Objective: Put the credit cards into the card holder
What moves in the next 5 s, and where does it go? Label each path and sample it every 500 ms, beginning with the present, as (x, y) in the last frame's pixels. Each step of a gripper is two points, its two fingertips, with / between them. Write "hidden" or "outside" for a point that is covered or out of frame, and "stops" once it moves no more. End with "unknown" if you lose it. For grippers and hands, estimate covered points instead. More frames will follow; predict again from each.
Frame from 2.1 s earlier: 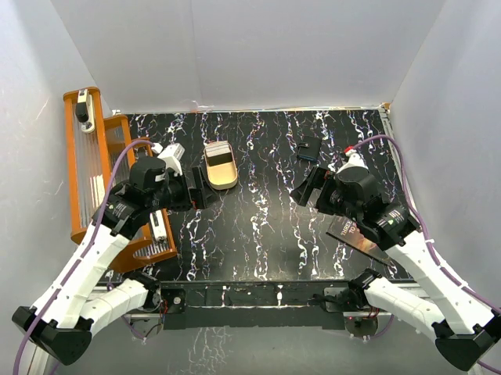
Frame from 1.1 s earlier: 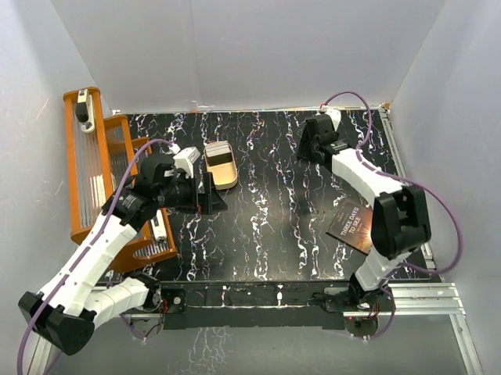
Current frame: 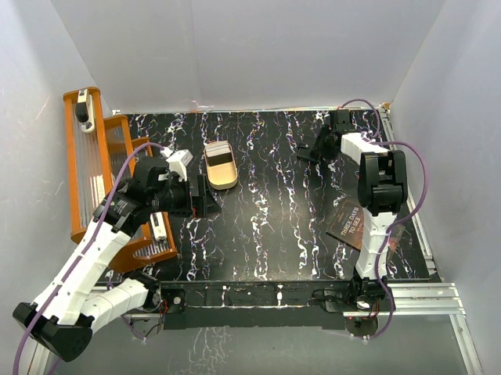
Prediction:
black card holder with blue sleeves: (308, 149) (305, 155) (306, 189) (288, 222) (264, 230) (260, 234) (259, 239) (260, 239) (263, 239) (269, 240) (274, 242)
robot's left gripper: (196, 208)/(221, 208) (197, 208)/(221, 210) (210, 213)/(230, 214) (229, 221)/(244, 219) (246, 231)/(259, 230) (250, 233)/(261, 232) (250, 239)/(256, 239) (251, 240)/(256, 240) (248, 244)/(249, 244) (245, 245)/(246, 245) (247, 241)/(258, 242)
robot's right gripper: (313, 152)/(321, 156) (312, 161)/(314, 161) (314, 190)/(316, 191) (298, 223)/(300, 224) (274, 231)/(275, 231) (265, 233)/(267, 234) (264, 239)/(265, 239) (265, 239)/(266, 239) (268, 235)/(269, 235) (275, 238)/(278, 238) (281, 239)/(286, 239)

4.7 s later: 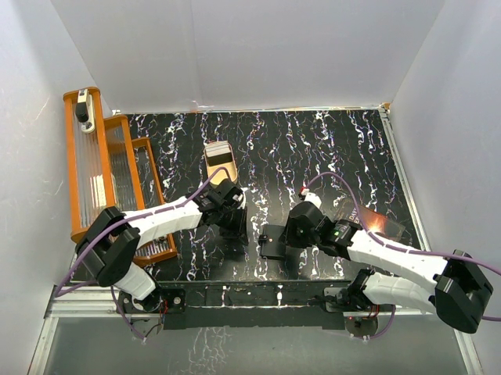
robot's left gripper: (247, 243)/(248, 244) (249, 238)/(265, 240) (252, 236)/(269, 241) (253, 239)/(255, 239) (262, 235)/(264, 235) (259, 237)/(260, 237) (256, 236)/(258, 236) stops
robot's right gripper: (280, 239)/(285, 240) (280, 238)/(285, 238) (280, 241)/(284, 242) (281, 243)/(286, 244) (267, 237)/(283, 240) (275, 239)/(284, 240) (273, 239)/(289, 242) (269, 240)/(285, 243) (268, 240)/(286, 243) (269, 241)/(285, 244) (276, 238)/(294, 241)

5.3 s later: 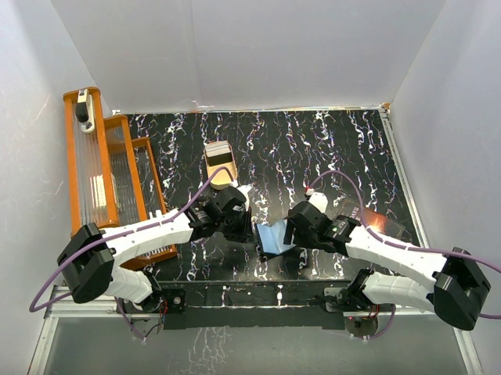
robot's left gripper: (253, 240)/(254, 240) (252, 241)/(253, 241) (251, 242)/(252, 242) (245, 245)/(247, 246) (244, 248)/(245, 248) (245, 248)/(246, 248) (245, 247)/(247, 247) (258, 235)/(265, 235) (265, 243)/(268, 243) (281, 237)/(283, 237) (266, 226)/(270, 226)
robot's right gripper: (286, 238)/(304, 241) (288, 236)/(303, 238) (283, 233)/(297, 235) (296, 246)/(298, 246) (293, 247)/(304, 249) (287, 234)/(298, 236) (287, 238)/(298, 239) (290, 241)/(299, 242) (289, 239)/(299, 240) (279, 233)/(288, 235) (275, 235)/(283, 236)

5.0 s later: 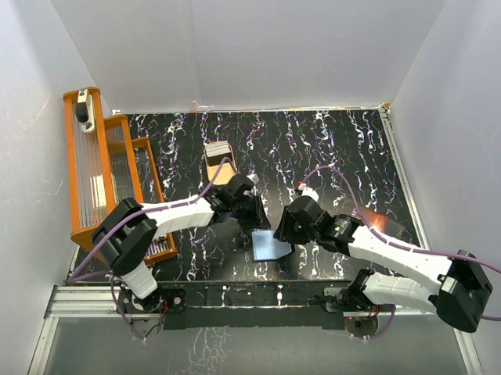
robot's left gripper: (267, 227)/(270, 226) (241, 190)/(249, 190) (227, 164)/(240, 172) (221, 153)/(232, 165) (214, 143)/(224, 157) (213, 146)/(224, 159) (213, 147)/(221, 157) (213, 147)/(218, 154) (213, 147)/(217, 152) (211, 146)/(218, 155) (211, 146)/(215, 152)
robot's right gripper: (275, 235)/(283, 236) (283, 242)/(290, 243) (284, 245)/(291, 245) stops

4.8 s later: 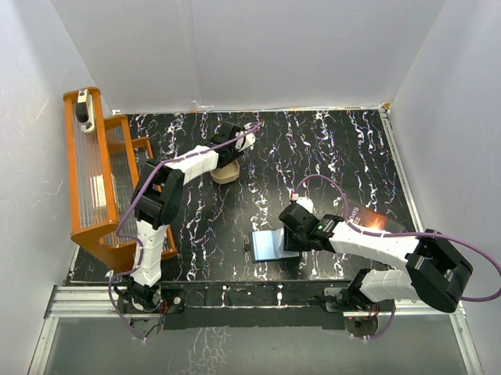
beige oval tray: (222, 160) (221, 157) (221, 156) (222, 156) (222, 156) (221, 158) (221, 163) (220, 177) (222, 189) stops
robot's left gripper: (210, 146)/(217, 157) (211, 145)/(213, 149) (210, 142)/(213, 148) (215, 143)/(224, 149) (229, 169)/(238, 176) (228, 172)/(238, 180) (226, 182)/(234, 188) (225, 195)/(232, 201) (228, 207)/(236, 212) (219, 180)/(234, 191) (209, 168)/(222, 183)

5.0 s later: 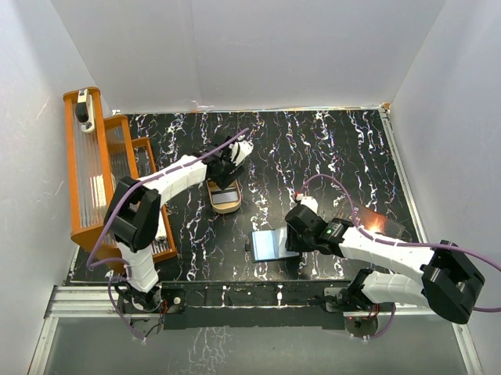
beige oval tray: (223, 190) (223, 185) (223, 182) (224, 178) stops
stack of credit cards: (225, 196) (225, 191) (225, 188) (225, 185) stops
robot's left gripper: (210, 168)/(223, 182) (210, 163)/(217, 173) (211, 159)/(219, 170) (211, 161)/(217, 170) (214, 160)/(215, 161) (216, 160)/(224, 171) (216, 166)/(224, 177) stops

